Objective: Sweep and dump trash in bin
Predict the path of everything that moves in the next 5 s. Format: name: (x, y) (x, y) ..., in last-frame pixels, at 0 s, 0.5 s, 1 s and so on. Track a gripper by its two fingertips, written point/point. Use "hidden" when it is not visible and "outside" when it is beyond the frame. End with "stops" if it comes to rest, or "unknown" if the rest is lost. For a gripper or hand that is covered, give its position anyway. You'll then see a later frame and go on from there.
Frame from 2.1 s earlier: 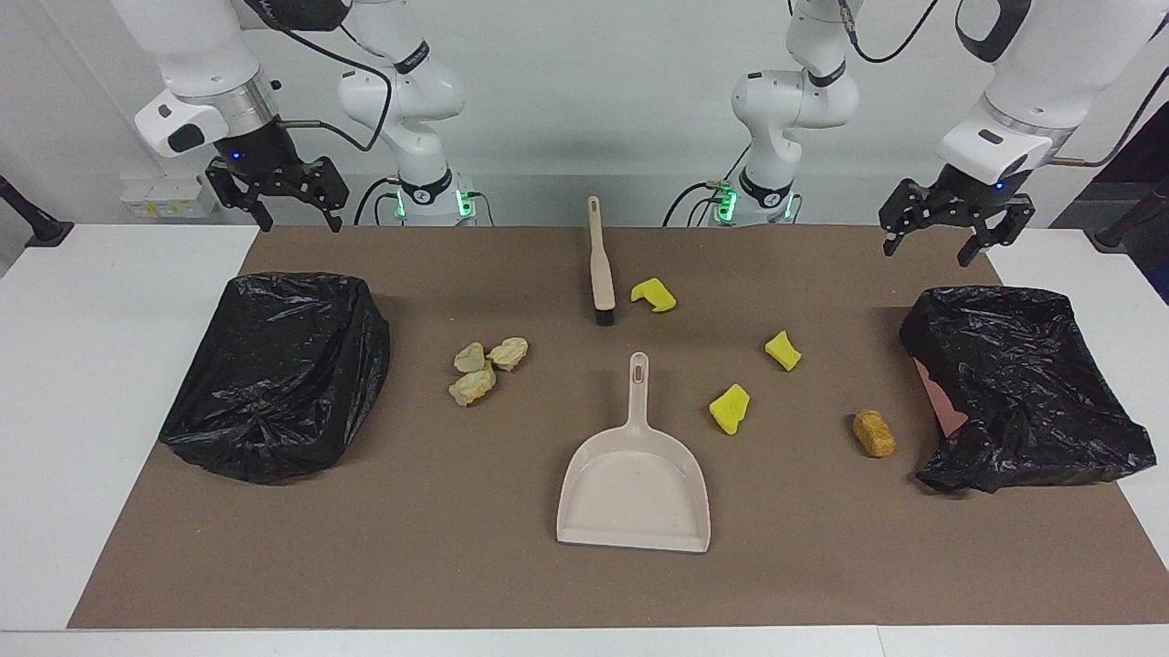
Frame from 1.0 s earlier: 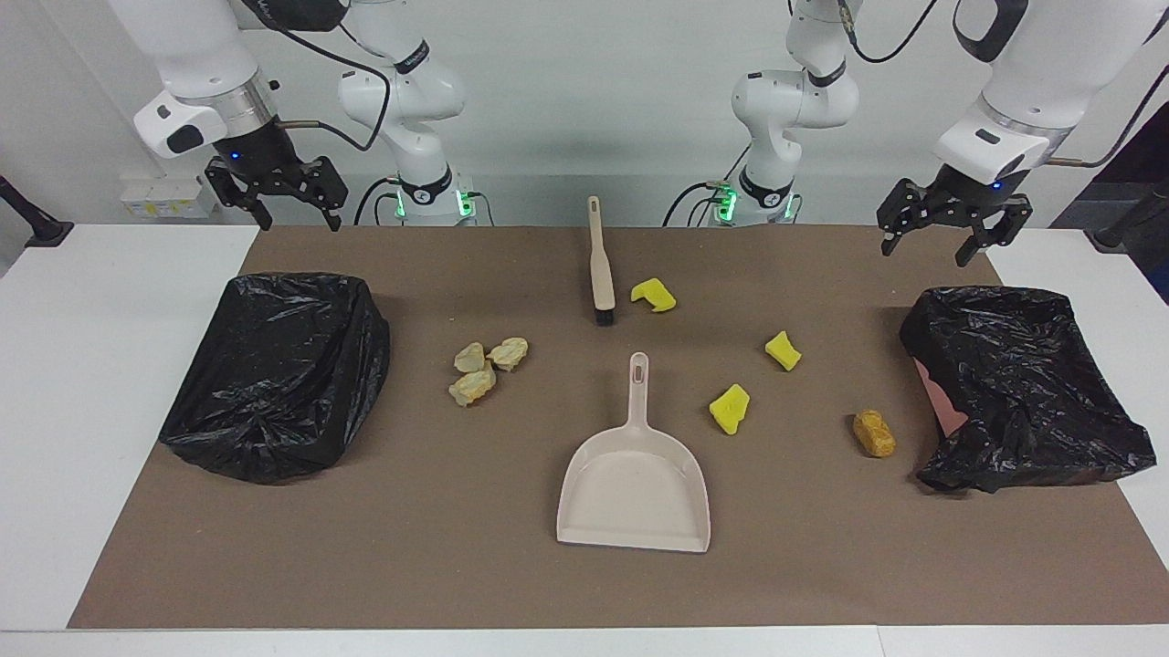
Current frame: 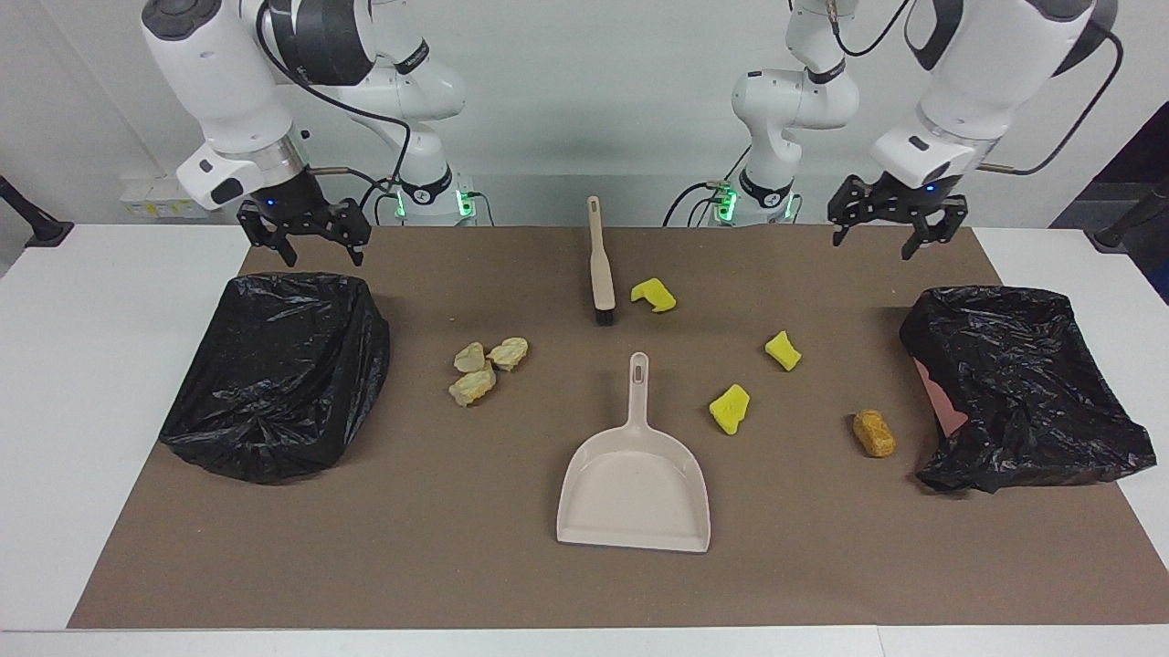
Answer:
beige hand brush: (599, 266) (599, 266) (599, 266) (599, 266) (600, 268) (603, 270) (659, 276) (790, 332) (874, 359) (907, 371) (907, 374)
robot's left gripper: (843, 242)/(908, 254) (678, 215)/(732, 221) (596, 194)/(643, 196) (561, 196)/(604, 197) (570, 225)/(605, 223) (592, 236)/(603, 235) (639, 233)/(652, 232) (764, 284)/(778, 282) (838, 311)/(852, 307) (867, 328)/(881, 324) (865, 331)/(879, 326)
robot's right gripper: (294, 262)/(355, 261) (345, 311)/(405, 307) (396, 349)/(452, 344) (418, 356)/(474, 352) (438, 370)/(492, 364) (442, 370)/(496, 363) (452, 367)/(508, 363) (524, 366)/(579, 367) (596, 399)/(649, 399) (606, 398)/(658, 396) (621, 404)/(639, 403)

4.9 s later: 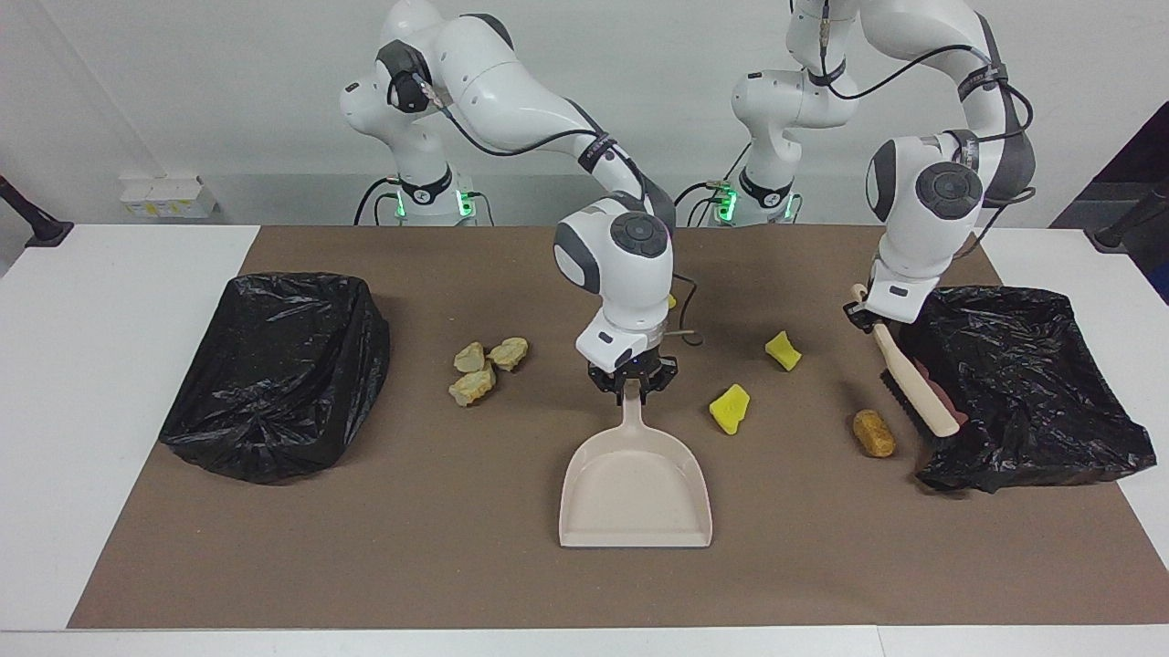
beige dustpan: (634, 476) (628, 478) (578, 415) (593, 374) (603, 373) (616, 376) stops
beige hand brush: (910, 372) (895, 380) (842, 380) (796, 368) (806, 328) (803, 308) (787, 327) (771, 371) (746, 387) (716, 372) (673, 347)
yellow sponge piece: (782, 350) (782, 350) (782, 350) (782, 350) (782, 350) (782, 351) (779, 365) (766, 410) (728, 420) (693, 405) (637, 376)
yellow sponge piece: (729, 407) (729, 407) (729, 407) (727, 407) (722, 405) (722, 405) (722, 405) (720, 405) (708, 399) (678, 380) (623, 347)
orange-brown nugget: (873, 433) (872, 433) (830, 432) (767, 426) (751, 423) (751, 423) (750, 423) (746, 426) (718, 444) (700, 446) (692, 447)
robot's left gripper: (868, 330)/(881, 325) (862, 336)/(876, 332) (817, 334)/(831, 332) (775, 326)/(788, 327) (791, 277)/(805, 276) (768, 272)/(779, 267) (747, 295)/(757, 289) (733, 337)/(744, 332) (725, 338)/(737, 338) (675, 313)/(687, 316) (672, 291)/(686, 294)
robot's right gripper: (618, 402)/(643, 402) (599, 400)/(617, 397) (527, 342)/(544, 335) (521, 335)/(529, 321) (538, 355)/(541, 341) (550, 365)/(553, 351) (551, 365)/(554, 351) (548, 356)/(553, 342) stops

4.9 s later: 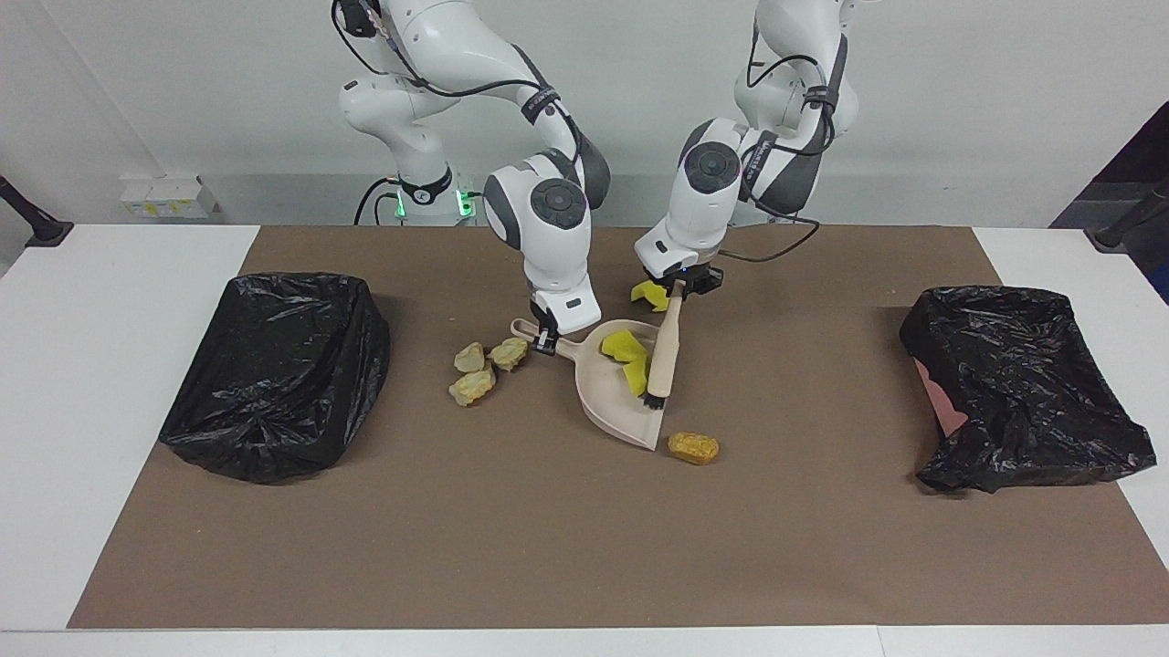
beige dustpan: (617, 378) (619, 379) (622, 380) (623, 380) (623, 380) (623, 380) (599, 376) (563, 345) (565, 332) (571, 323) (575, 322)
beige hand brush: (665, 341) (700, 367) (758, 421) (757, 452) (685, 403) (691, 377) (721, 337) (708, 304) (696, 292) (679, 287) (655, 291)
yellow sponge piece: (636, 376) (642, 377) (651, 379) (652, 381) (652, 380) (641, 367) (618, 362) (576, 332) (576, 319) (579, 311) (582, 309)
yellow sponge piece: (623, 347) (623, 347) (627, 348) (628, 349) (628, 349) (627, 347) (603, 343) (559, 317) (559, 306) (563, 298) (567, 296)
orange-brown nugget: (692, 447) (692, 447) (692, 447) (692, 447) (647, 414) (634, 401) (617, 396) (588, 363) (590, 347) (594, 337) (598, 336)
robot's left gripper: (670, 294)/(683, 297) (720, 322)/(734, 327) (789, 388)/(804, 395) (772, 401)/(785, 409) (720, 360)/(731, 368) (705, 331)/(718, 337) (712, 284)/(726, 284) (687, 263)/(699, 261) (674, 252)/(685, 248) (646, 252)/(656, 248) (617, 255)/(628, 252)
robot's right gripper: (549, 354)/(555, 341) (549, 354)/(555, 341) (554, 350)/(561, 338) (554, 350)/(561, 338) (555, 350)/(562, 337) (555, 350)/(562, 337) (533, 353)/(539, 339) (487, 341)/(489, 326) (491, 332)/(491, 319) (508, 324)/(507, 312) (507, 324)/(506, 311)

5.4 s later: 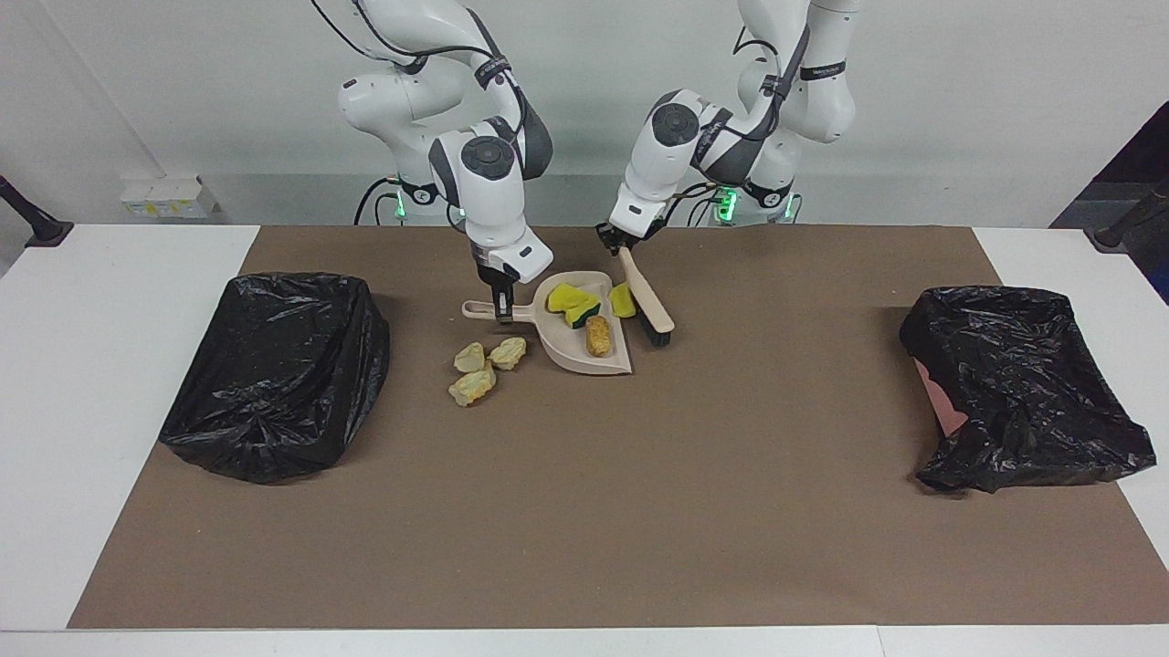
beige dustpan: (574, 323) (573, 323) (570, 324) (540, 331) (460, 322) (332, 308) (215, 303) (207, 310) (197, 310) (195, 304) (199, 283)
beige hand brush: (643, 290) (617, 301) (648, 296) (660, 280) (636, 258) (637, 261) (626, 268) stops
yellow sponge piece: (623, 299) (605, 307) (609, 309) (585, 319) (514, 314) (387, 304) (278, 305) (276, 314) (308, 332) stops
yellow sponge piece: (581, 310) (575, 316) (572, 316) (545, 324) (468, 313) (338, 299) (228, 294) (226, 301) (272, 317) (274, 315) (282, 306)
yellow sponge piece: (566, 297) (563, 299) (561, 301) (539, 304) (466, 293) (345, 280) (237, 275) (228, 278) (243, 283) (252, 284) (273, 285)
orange-brown nugget: (597, 336) (597, 338) (595, 339) (565, 348) (479, 343) (340, 331) (226, 327) (230, 335) (277, 345) (273, 349) (281, 345)
robot's left gripper: (587, 249)/(599, 247) (585, 258)/(597, 256) (637, 246)/(649, 244) (635, 225)/(647, 224) (619, 219)/(630, 218) (620, 224)/(631, 223) (608, 253)/(650, 249) (651, 284)/(701, 288) (759, 310)/(821, 319) (860, 286)/(929, 291) (886, 268)/(957, 277)
robot's right gripper: (506, 324)/(505, 312) (506, 324)/(505, 312) (503, 325)/(503, 312) (470, 325)/(473, 311) (381, 304)/(389, 290) (234, 275)/(247, 263) (116, 261)/(131, 248) (108, 281)/(118, 265) (102, 283)/(106, 265) (120, 264)/(122, 245) (109, 245)/(112, 227)

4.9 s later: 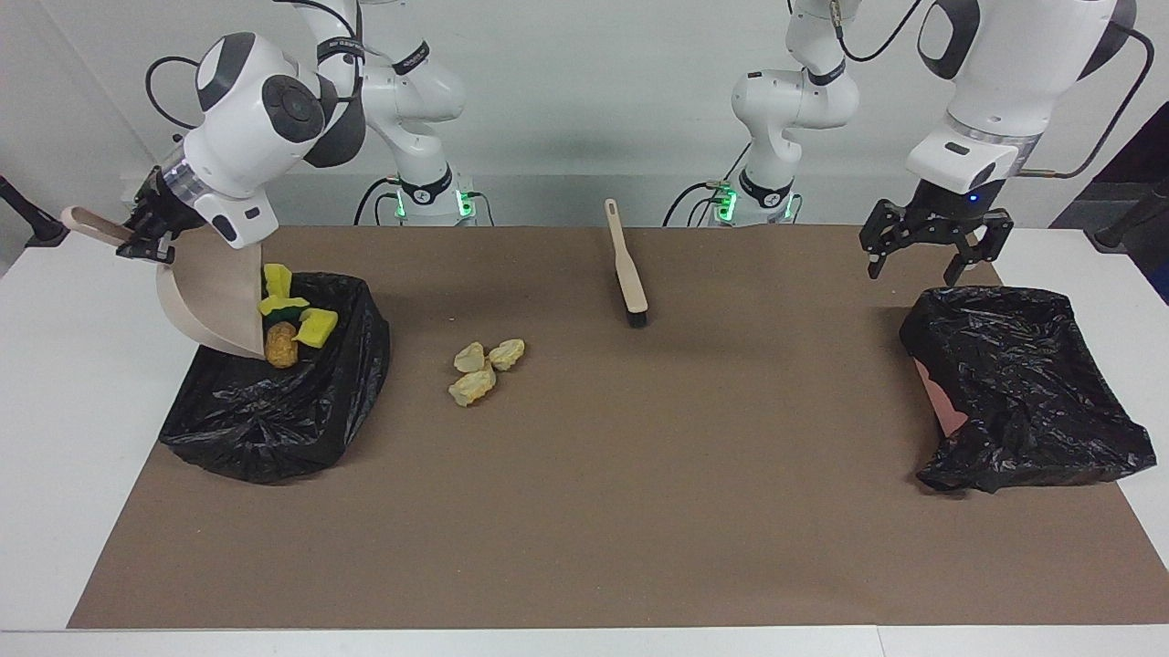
beige dustpan: (203, 285) (188, 277) (312, 305) (458, 361) (555, 411) (628, 449) (655, 466) stops
robot's left gripper: (884, 268)/(954, 277) (902, 263)/(973, 272) (903, 262)/(974, 272) (903, 261)/(974, 271) (902, 261)/(973, 271) (903, 261)/(974, 270) (901, 259)/(972, 268) (901, 258)/(972, 267) (896, 257)/(967, 267) (850, 271)/(921, 285) (718, 340)/(781, 351)
robot's right gripper: (116, 250)/(119, 231) (111, 216)/(120, 199) (265, 252)/(280, 241) (416, 282)/(434, 277) (532, 329)/(550, 328) (618, 377)/(635, 375) (631, 393)/(651, 392) (614, 367)/(665, 363) (597, 283)/(648, 278) (598, 237)/(641, 229) (592, 236)/(632, 229)

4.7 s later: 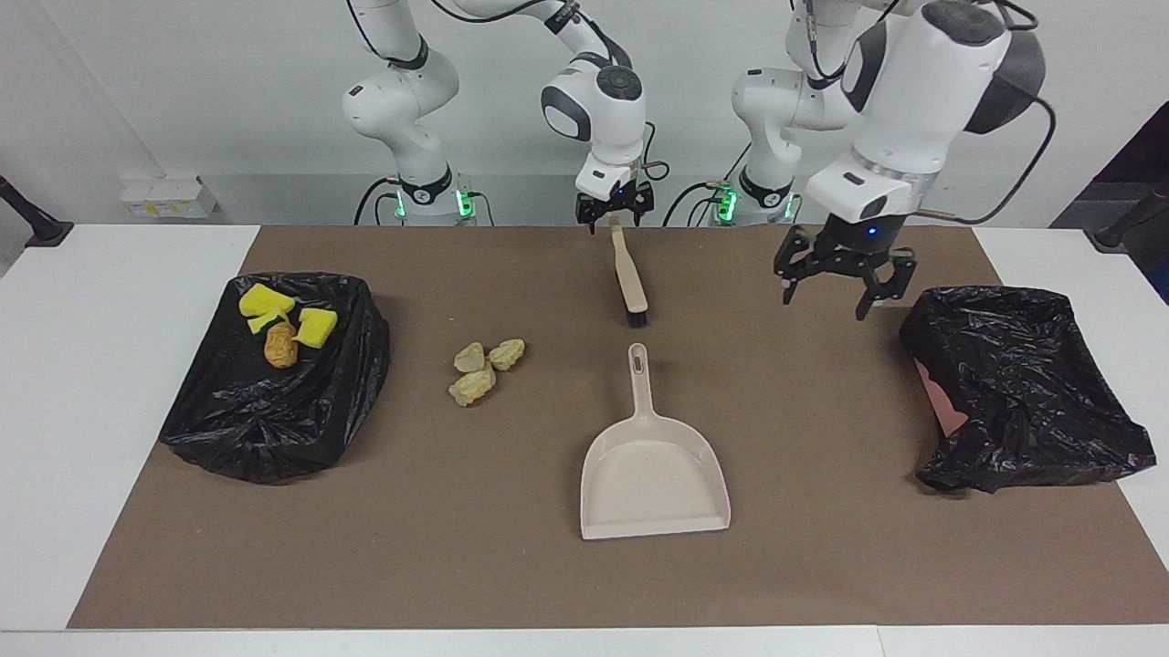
beige dustpan: (652, 467) (652, 467) (652, 467) (652, 467) (652, 467) (663, 467) (675, 452) (683, 437) (686, 409) (647, 357) (657, 348)
beige hand brush: (626, 268) (626, 268) (626, 268) (626, 268) (599, 267) (455, 301) (428, 332) (444, 348) (478, 347) (532, 334) (590, 329)
pale tan lump: (469, 358) (469, 358) (469, 358) (469, 358) (469, 358) (469, 358) (469, 358) (474, 356) (504, 353) (557, 341) (620, 332)
pale tan lump: (506, 354) (506, 354) (506, 354) (506, 354) (506, 354) (506, 354) (506, 354) (507, 353) (533, 346) (581, 330) (591, 324)
pale tan lump: (473, 385) (473, 385) (473, 385) (473, 385) (473, 385) (473, 385) (473, 385) (477, 385) (506, 381) (561, 367) (628, 363)
robot's left gripper: (787, 302)/(854, 316) (674, 365)/(734, 376) (629, 395)/(683, 406) (617, 393)/(664, 401) (643, 404)/(661, 407) (679, 393)/(697, 398) (708, 383)/(723, 393) (736, 385)/(747, 399) (733, 365)/(738, 379) (703, 341)/(705, 354) (718, 328)/(721, 342)
robot's right gripper: (593, 233)/(634, 225) (592, 239)/(633, 231) (608, 240)/(619, 238) (586, 236)/(598, 234) (495, 239)/(508, 239) (415, 270)/(429, 271) (419, 295)/(432, 295) (450, 306)/(463, 307) (490, 301)/(502, 301) (525, 292)/(537, 291) (579, 288)/(592, 285)

